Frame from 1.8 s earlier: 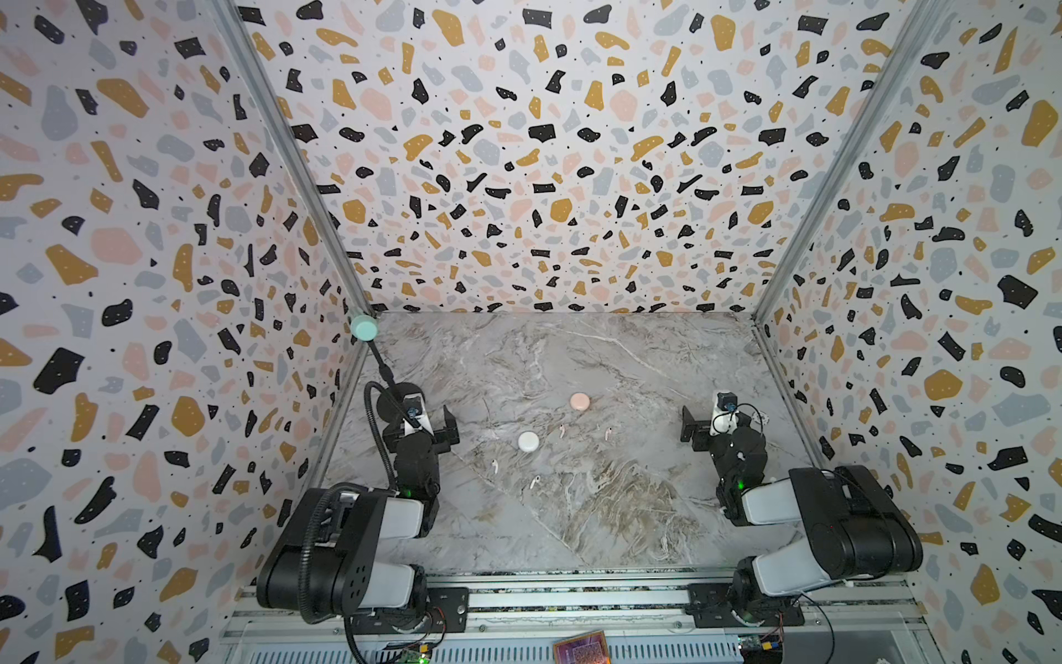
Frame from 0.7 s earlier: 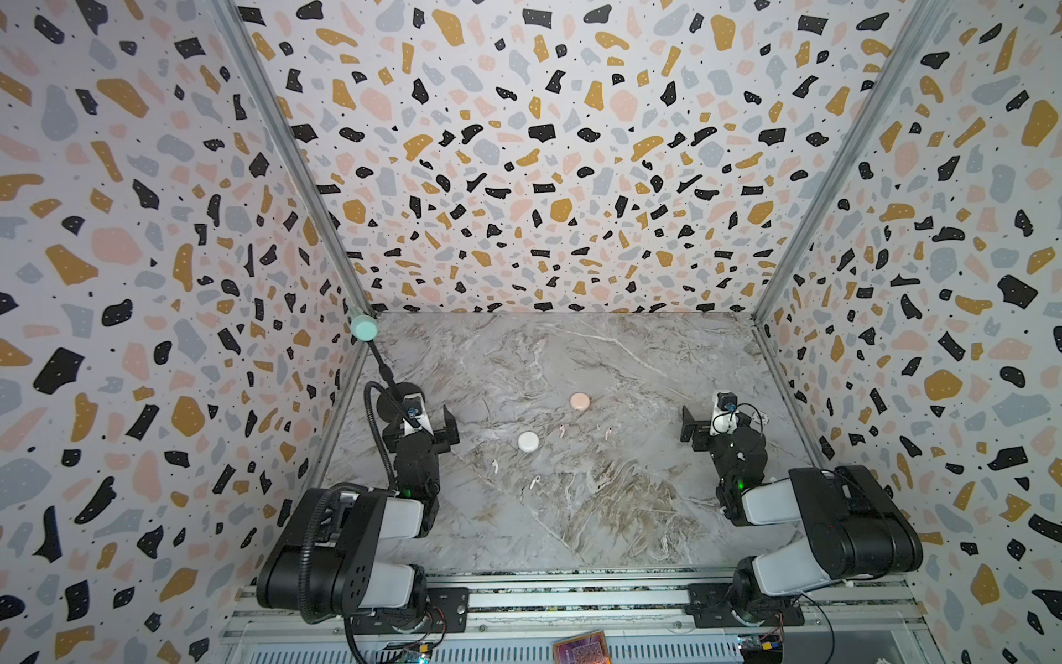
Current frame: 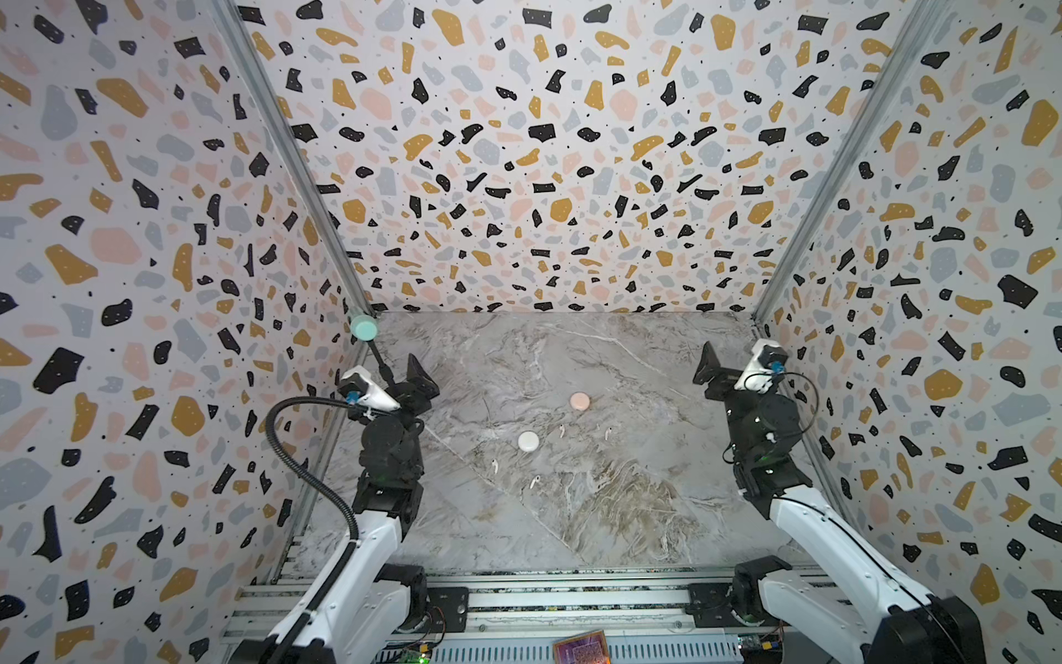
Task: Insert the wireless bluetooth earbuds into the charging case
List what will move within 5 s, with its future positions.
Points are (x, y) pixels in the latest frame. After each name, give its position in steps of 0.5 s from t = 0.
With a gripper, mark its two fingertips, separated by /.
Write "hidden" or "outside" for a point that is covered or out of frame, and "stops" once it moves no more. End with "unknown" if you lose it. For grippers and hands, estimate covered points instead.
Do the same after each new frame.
white round charging case: (528, 442) (528, 442) (528, 442) hidden hidden hidden hidden hidden hidden (554, 450) (557, 453)
robot's left gripper: (368, 382)/(411, 359) (420, 396)/(454, 371) (494, 423)/(534, 410) (504, 445)/(543, 436) (509, 448)/(545, 441) (514, 447)/(543, 442) (518, 446)/(539, 443) (519, 438)/(540, 439) (524, 415)/(545, 427) (534, 441)/(548, 463) (543, 447)/(555, 470)
robot's right gripper: (711, 348)/(757, 356) (683, 367)/(719, 382) (656, 386)/(694, 398) (652, 388)/(692, 398) (652, 386)/(692, 396) (652, 388)/(692, 397) (651, 389)/(692, 397) (636, 392)/(675, 398) (609, 399)/(638, 398) (577, 433)/(593, 429) (554, 450)/(566, 443)

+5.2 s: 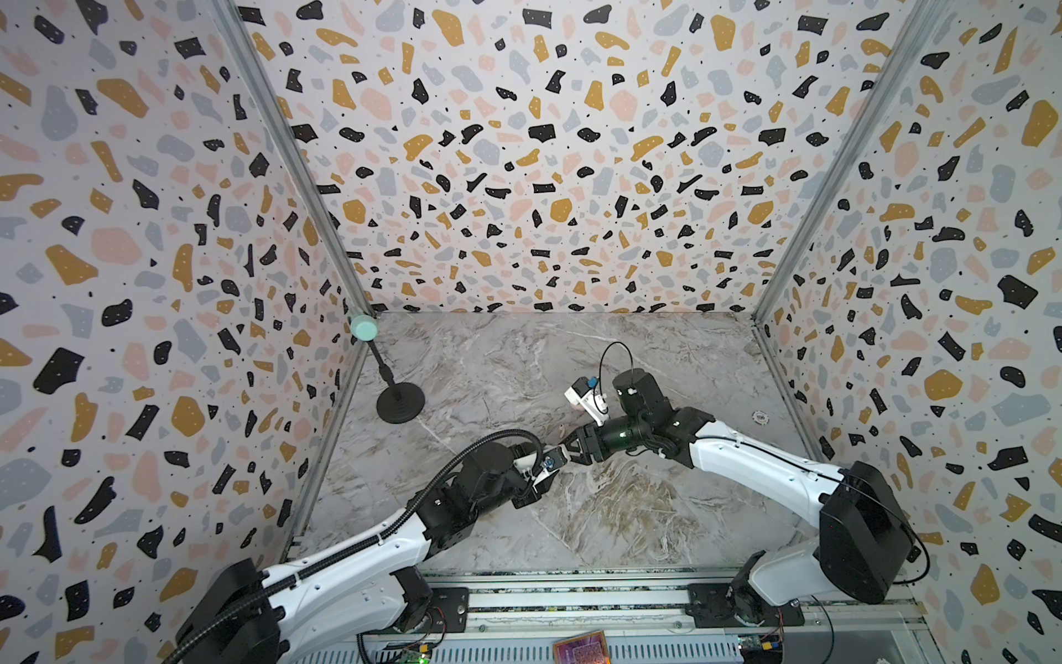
robot's left gripper: (544, 447)/(555, 470) (545, 445)/(556, 469) (544, 446)/(556, 469) (543, 445)/(555, 468) (544, 429)/(568, 475) (528, 418)/(560, 453) (548, 462)/(564, 488) (551, 470)/(564, 490) (555, 476)/(563, 491) stops
robot's right gripper: (552, 452)/(562, 446) (547, 458)/(554, 455) (546, 458)/(551, 456) (546, 457)/(550, 455) (552, 444)/(555, 442) (568, 435)/(570, 430) (562, 460)/(561, 453) (563, 472)/(562, 465) (562, 478)/(561, 471) stops

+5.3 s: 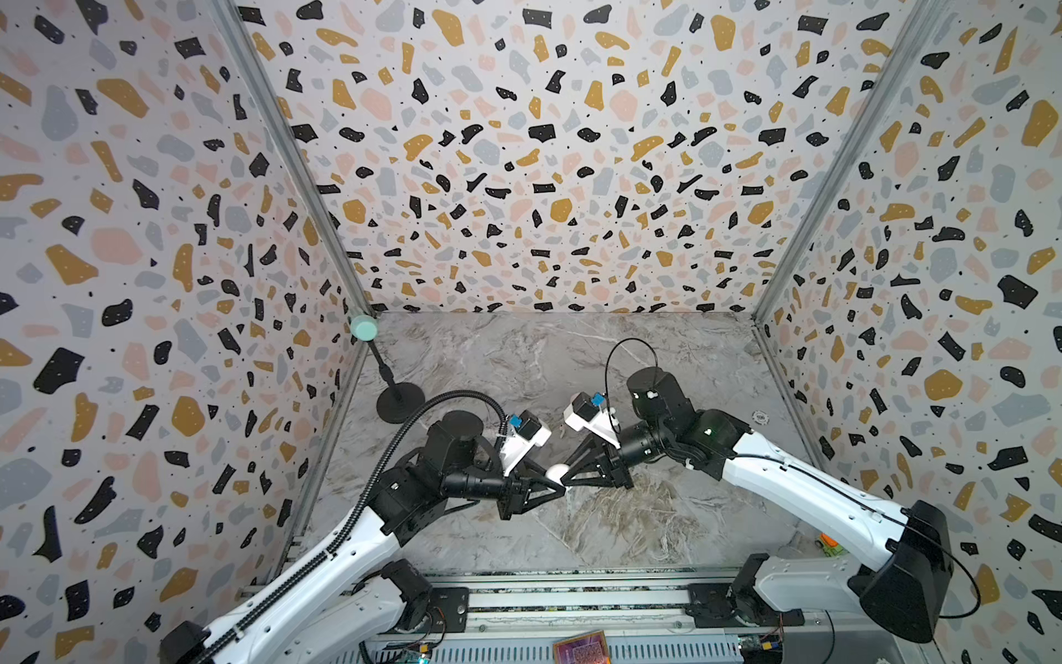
white round charging case: (558, 475) (547, 454) (529, 452) (526, 463) (533, 473) (541, 480) (543, 484) (544, 483) (546, 480) (523, 462) (485, 438)
robot's left gripper: (559, 484)/(563, 493) (550, 458)/(555, 466) (526, 451)/(532, 460) (531, 461)/(537, 471) (538, 472)/(543, 483) (545, 478)/(549, 489) (547, 481)/(551, 493) (549, 483)/(553, 495) (548, 479)/(552, 491) (542, 474)/(547, 486) (492, 438)/(502, 446)
robot's right gripper: (559, 481)/(559, 473) (566, 480)/(571, 438) (570, 480)/(584, 438) (547, 470)/(569, 426) (545, 481)/(567, 429) (548, 488)/(569, 433) (548, 492)/(569, 437) (549, 485)/(573, 433) (553, 472)/(579, 422) (568, 421)/(606, 383) (574, 393)/(614, 386)

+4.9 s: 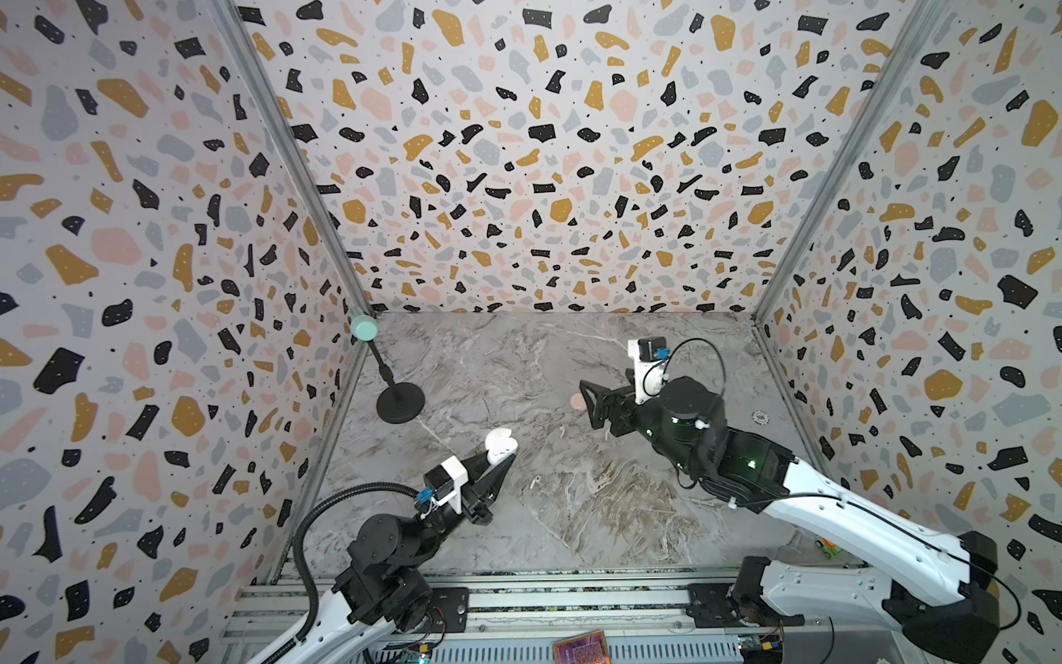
white round charging case: (499, 445) (463, 428) stops
robot's left gripper: (506, 445)/(514, 454) (466, 426)/(477, 431) stops
robot's right gripper: (583, 381)/(625, 372) (553, 430)/(585, 429) (535, 465)/(556, 465) (528, 471)/(545, 471) (531, 475)/(543, 475) (532, 476)/(540, 476) (532, 475)/(539, 475) (534, 476)/(539, 476) (535, 473)/(539, 474) (542, 475)/(545, 475) (554, 479)/(557, 480)

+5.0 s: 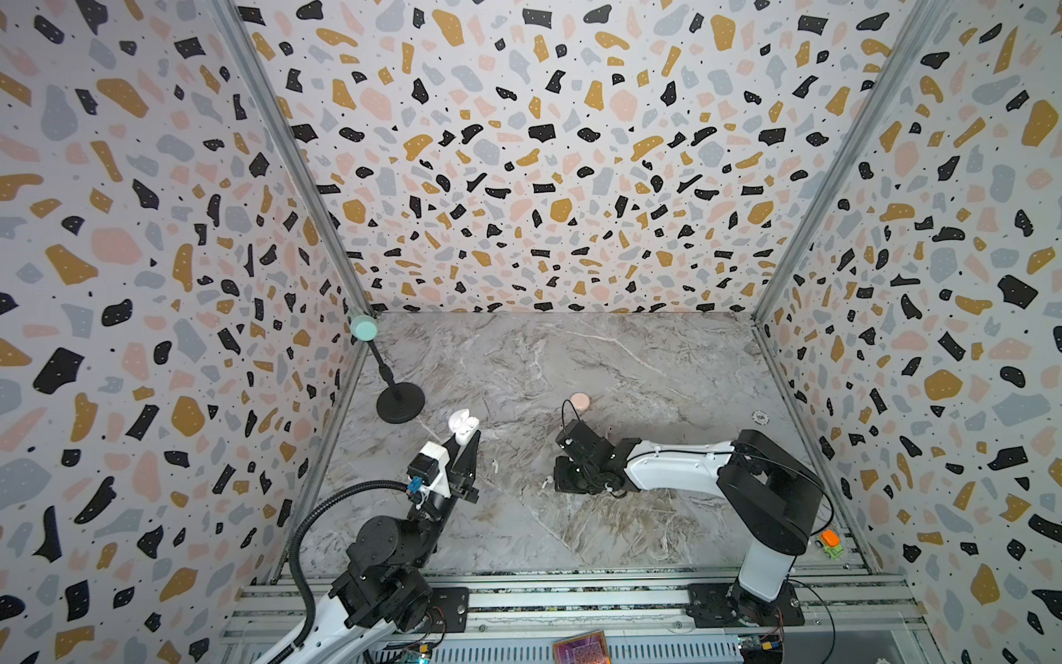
robot's right gripper: (554, 479)/(557, 480) (555, 477)/(574, 481) (523, 468)/(547, 474) (532, 475)/(554, 482) (535, 478)/(554, 484) (536, 478)/(549, 482) (538, 479)/(549, 482) (542, 479)/(549, 481) (543, 479)/(551, 480) stops

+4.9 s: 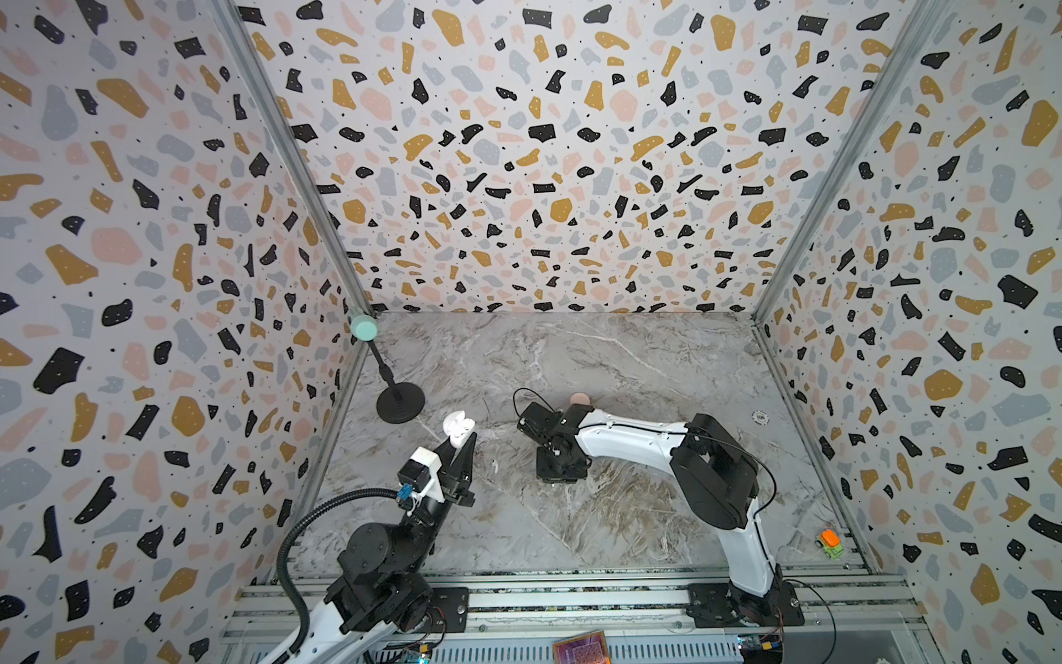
white round charging case: (458, 428) (458, 428) (465, 428) (475, 431) (486, 435) (491, 437) (496, 438) stops
white earbud: hidden hidden hidden hidden hidden hidden (528, 423) (514, 428) (510, 429) stops
robot's left gripper: (464, 428)/(476, 433) (465, 428)/(476, 433) (470, 429)/(481, 435) (481, 432)/(492, 439) (491, 435)/(501, 442) (495, 437)/(505, 445) (500, 440)/(510, 448) stops
robot's right gripper: (549, 477)/(558, 478) (553, 476)/(560, 477) (557, 476)/(563, 476) (562, 463)/(567, 463) (550, 442)/(556, 442) (539, 429)/(545, 428) (522, 428)/(529, 426) (511, 427)/(519, 424) (507, 428)/(515, 425) (506, 432)/(513, 429) (503, 437)/(510, 434)

